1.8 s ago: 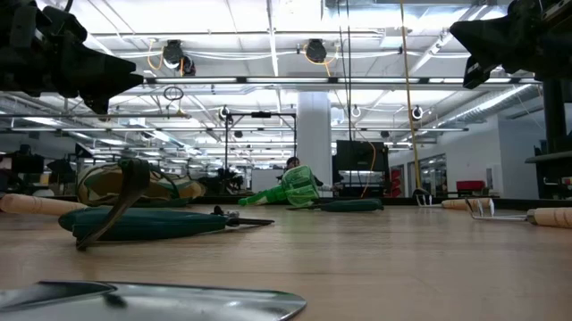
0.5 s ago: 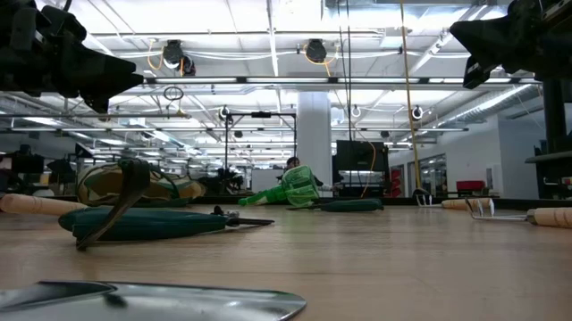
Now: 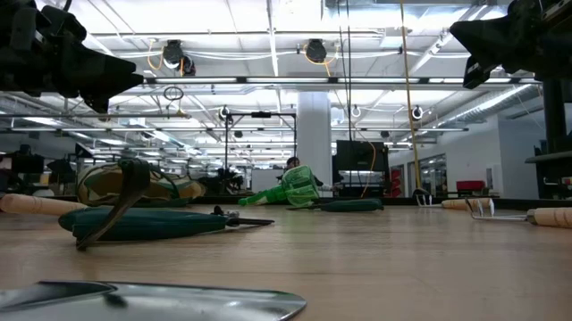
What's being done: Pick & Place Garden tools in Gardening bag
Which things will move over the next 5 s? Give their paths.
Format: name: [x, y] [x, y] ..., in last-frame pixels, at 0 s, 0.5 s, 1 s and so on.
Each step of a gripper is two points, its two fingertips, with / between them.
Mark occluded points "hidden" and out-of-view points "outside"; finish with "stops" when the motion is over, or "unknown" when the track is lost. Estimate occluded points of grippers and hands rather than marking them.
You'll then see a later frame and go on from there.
robot's left gripper: [143, 78]/[135, 67] [143, 78]/[135, 67] [143, 78]/[135, 67] [146, 83]/[142, 73] [146, 83]/[142, 73] [146, 79]/[144, 68] [147, 81]/[147, 69] [166, 73]/[167, 65] [165, 97]/[171, 93] [154, 115]/[160, 113] [149, 126]/[155, 125]
robot's right gripper: [452, 35]/[452, 36] [452, 35]/[452, 36] [452, 35]/[452, 36] [453, 35]/[452, 35] [452, 23]/[452, 23] [443, 15]/[440, 19] [435, 4]/[432, 9] [400, 32]/[401, 36] [366, 34]/[368, 38] [349, 47]/[352, 50] [348, 50]/[351, 54]

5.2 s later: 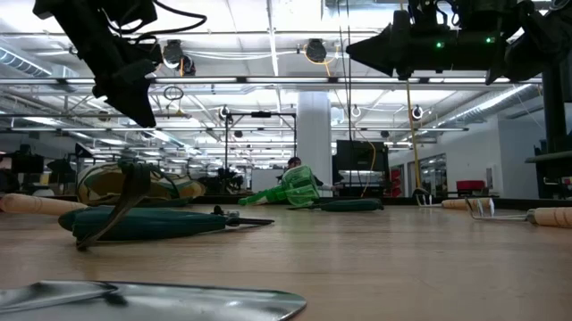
beige and green gardening bag: [139, 185] [139, 185] [139, 185] [139, 185] [139, 185] [139, 185] [139, 186] [138, 186] [150, 180] [170, 171] [190, 161]
robot's left gripper: [149, 127]/[155, 126] [149, 127]/[155, 127] [150, 133]/[154, 133] [143, 156]/[148, 163] [141, 149]/[145, 157] [123, 154]/[129, 159] [103, 166]/[110, 173] [101, 171]/[107, 182] [104, 176]/[104, 177] [137, 151]/[137, 151] [177, 112]/[177, 112]
robot's right gripper: [347, 49]/[352, 55] [345, 69]/[350, 74] [346, 75]/[350, 79] stops

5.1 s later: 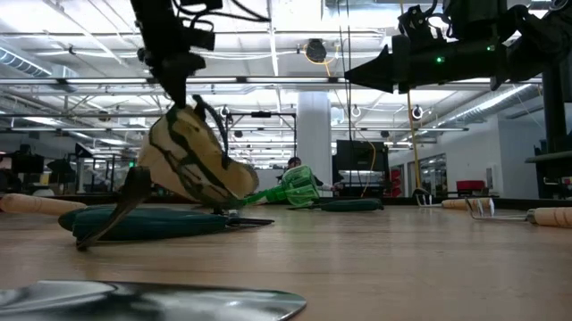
beige and green gardening bag: [194, 159] [208, 155] [223, 151] [229, 150] [233, 148] [236, 145] [239, 143] [238, 142] [253, 137] [267, 139] [266, 142]
robot's left gripper: [182, 107]/[182, 107] [196, 94]/[196, 95] [212, 87]/[212, 87] [213, 86]/[213, 86] [216, 84]/[216, 84] [228, 78]/[228, 78] [232, 75]/[232, 75] [232, 75]/[232, 75] [223, 82]/[223, 82] [214, 89]/[214, 89] [203, 99]/[204, 99]
robot's right gripper: [346, 75]/[350, 79] [344, 70]/[345, 77] [317, 99]/[319, 104] [287, 137]/[291, 139] [293, 154]/[296, 154] [291, 156]/[295, 155] [300, 163]/[305, 162] [303, 167]/[303, 167] [310, 116]/[310, 116] [334, 90]/[334, 90] [332, 101]/[332, 101]

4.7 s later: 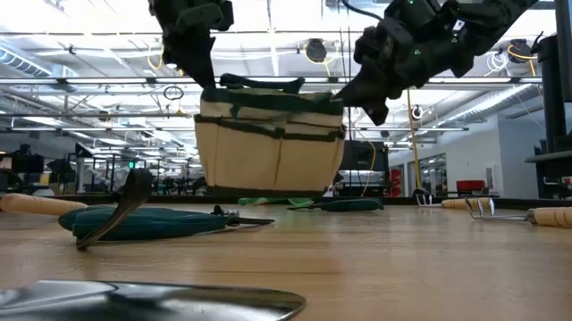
beige and green gardening bag: [269, 142] [265, 142] [269, 142] [265, 150] [260, 155] stops
robot's left gripper: [213, 93]/[214, 92] [201, 98]/[201, 97] [188, 99]/[188, 98] [182, 104]/[182, 103] [185, 108]/[185, 108] [187, 108]/[187, 108] [186, 108]/[187, 108] [187, 105]/[187, 105] [190, 59]/[190, 58] [176, 66]/[176, 65] [183, 62]/[183, 61]
robot's right gripper: [333, 99]/[333, 99] [328, 92]/[328, 93] [329, 78]/[329, 79] [328, 101]/[328, 102] [325, 104]/[326, 116] [327, 88]/[327, 106] [339, 109]/[341, 119] [352, 141]/[355, 145] [353, 141]/[355, 145] [354, 143]/[356, 147] [370, 169]/[372, 171]

